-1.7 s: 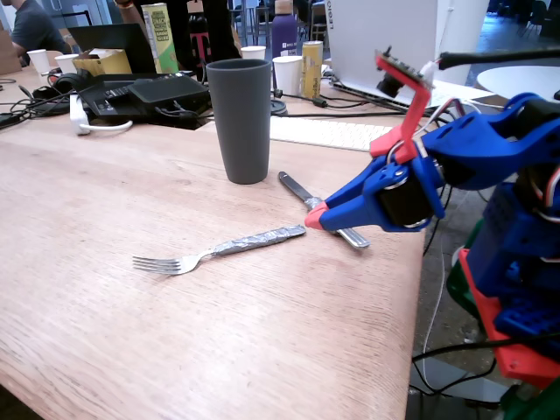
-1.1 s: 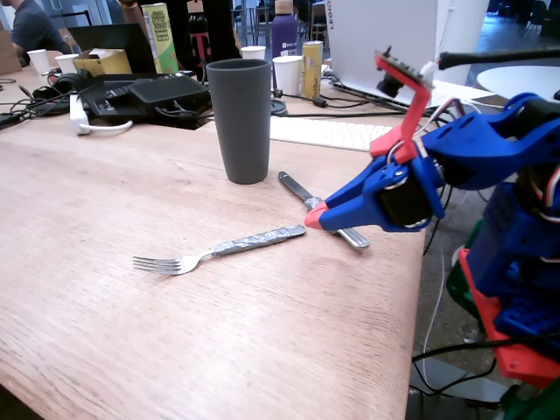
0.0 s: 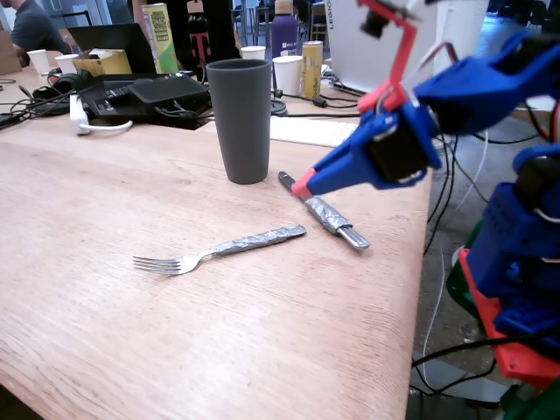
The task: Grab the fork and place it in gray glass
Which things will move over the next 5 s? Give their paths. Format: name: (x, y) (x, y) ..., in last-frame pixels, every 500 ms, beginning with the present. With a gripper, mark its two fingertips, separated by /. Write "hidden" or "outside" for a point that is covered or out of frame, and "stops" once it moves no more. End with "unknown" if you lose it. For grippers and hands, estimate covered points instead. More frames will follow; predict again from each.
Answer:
fork with taped handle: (220, 249) (220, 249) (220, 249) (220, 249) (220, 249) (220, 249) (220, 249) (221, 246) (226, 231) (244, 189) (259, 146)
gripper: (295, 191)/(295, 191) (274, 152)/(274, 152) (261, 176)/(261, 176) (246, 183)/(246, 183) (219, 201)/(219, 201) (227, 221)/(227, 221) (238, 230)/(231, 192) (240, 241)/(234, 205) (236, 244)/(235, 239) (252, 180)/(251, 175) (287, 166)/(288, 161)

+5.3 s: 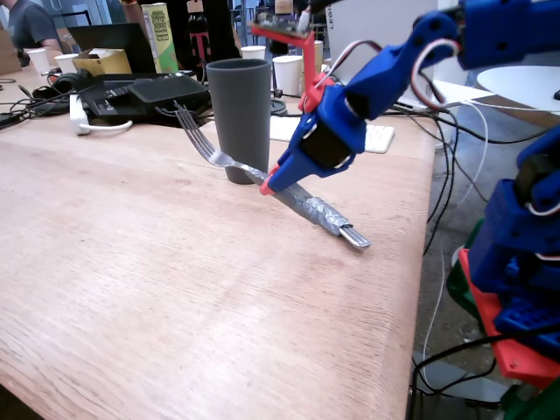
fork with taped handle: (248, 171) (236, 86) hidden hidden hidden hidden hidden hidden hidden hidden hidden
gripper: (263, 183)/(265, 179) (235, 95)/(239, 92) outside outside (213, 2)/(218, 1) (196, 33)/(215, 30) (201, 24)/(242, 16) (200, 69)/(228, 49) (275, 212)/(275, 212) (309, 236)/(309, 236) (308, 229)/(308, 229)

